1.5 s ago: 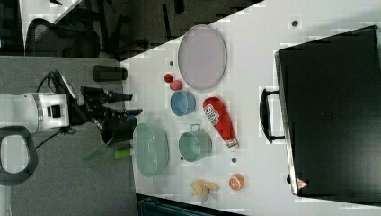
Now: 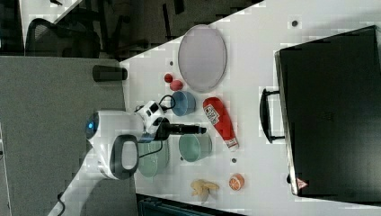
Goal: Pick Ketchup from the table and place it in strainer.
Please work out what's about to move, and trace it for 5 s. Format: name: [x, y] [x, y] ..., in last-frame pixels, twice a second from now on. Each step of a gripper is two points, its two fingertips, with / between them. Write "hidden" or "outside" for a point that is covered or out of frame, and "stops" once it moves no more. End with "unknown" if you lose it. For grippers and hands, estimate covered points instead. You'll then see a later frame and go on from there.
red ketchup bottle: [220, 121] [220, 121] [220, 121] [215, 116] [195, 111] [146, 110] [143, 122] [146, 132] [150, 143] stops
black robot gripper: [197, 129]/[206, 130] [208, 127]/[218, 128] [220, 125]/[229, 125] [218, 121]/[227, 121] [198, 118]/[207, 118] [152, 118]/[160, 118] [146, 129]/[153, 129] [147, 138]/[154, 139] [148, 148]/[154, 149] [127, 137]/[134, 146] [107, 126]/[115, 141]

